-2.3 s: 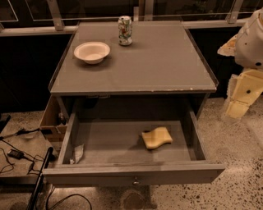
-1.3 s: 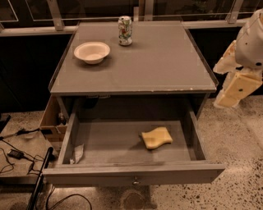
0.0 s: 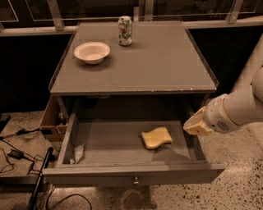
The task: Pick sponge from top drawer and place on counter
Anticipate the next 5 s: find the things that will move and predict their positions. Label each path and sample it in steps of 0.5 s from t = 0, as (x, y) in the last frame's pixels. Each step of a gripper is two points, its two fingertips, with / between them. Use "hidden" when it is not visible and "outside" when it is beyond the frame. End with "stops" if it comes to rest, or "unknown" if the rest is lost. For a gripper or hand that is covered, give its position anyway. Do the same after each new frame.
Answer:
robot gripper with yellow fingers: (187, 131)/(184, 126) (180, 136)/(178, 130) (174, 140)/(171, 135) (164, 143)/(163, 137) (156, 149)/(159, 135) (151, 159)/(158, 129) (149, 162)/(157, 125) (147, 161)/(155, 125) (147, 154)/(156, 120) (147, 147)/(158, 115) (151, 148)/(162, 114)

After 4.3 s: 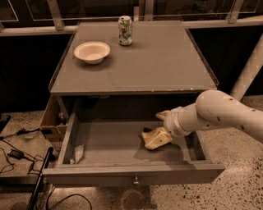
yellow sponge: (157, 138) (157, 138) (157, 138) (157, 138) (157, 138) (157, 138) (157, 138) (156, 138) (154, 139) (152, 139) (151, 139)
robot gripper with yellow fingers: (146, 147)/(156, 115) (150, 148)/(160, 115) (152, 151)/(164, 118) (152, 153)/(165, 121) (151, 155)/(167, 121) (151, 157)/(168, 120) (148, 158)/(168, 123) (149, 156)/(165, 127) (149, 154)/(163, 129) (149, 151)/(161, 129) (148, 151)/(160, 129)

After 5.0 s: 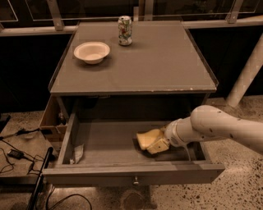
yellow sponge: (151, 139) (151, 138) (149, 127) (147, 114) (144, 107) (141, 101) (140, 92) (139, 84) (141, 77) (142, 72) (142, 72)
robot gripper with yellow fingers: (148, 151)/(160, 129) (149, 150)/(160, 128) (149, 139)/(157, 115) (149, 127)/(153, 101) (147, 120)/(150, 94) (146, 114)/(147, 86) (143, 105)/(145, 79) (142, 96)/(145, 71) (143, 89)/(148, 66) (144, 83)/(149, 63) (144, 83)/(150, 62)

